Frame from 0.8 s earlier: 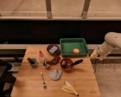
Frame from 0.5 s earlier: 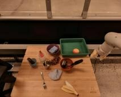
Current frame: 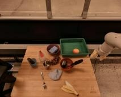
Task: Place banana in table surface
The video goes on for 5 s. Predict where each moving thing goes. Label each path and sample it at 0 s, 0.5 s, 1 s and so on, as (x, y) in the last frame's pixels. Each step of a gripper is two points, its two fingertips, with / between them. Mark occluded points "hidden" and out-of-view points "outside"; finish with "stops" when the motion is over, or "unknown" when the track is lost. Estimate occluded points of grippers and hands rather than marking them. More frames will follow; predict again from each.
robot's right gripper: (91, 58)/(101, 60) (91, 58)/(102, 60) (91, 58)/(102, 60) (90, 62)/(100, 63) (89, 70)/(100, 71) (84, 74)/(94, 75) (78, 81)/(89, 79) (77, 82)/(88, 80) (74, 87)/(84, 84) (71, 90)/(80, 86) (67, 93)/(76, 88)

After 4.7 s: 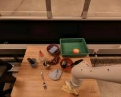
yellow banana: (70, 89) (70, 89) (70, 89) (70, 89) (71, 89) (73, 84) (76, 80) (79, 76) (81, 76) (80, 76) (80, 75)
robot's right gripper: (68, 92)/(78, 88) (66, 93)/(76, 88) (66, 93)/(76, 88) (69, 92)/(75, 89) (72, 90)/(73, 90) (73, 88)/(74, 88) (76, 81)/(77, 81) (80, 78)/(81, 78) (79, 77)/(84, 78) (76, 76)/(88, 77) (75, 76)/(88, 76)

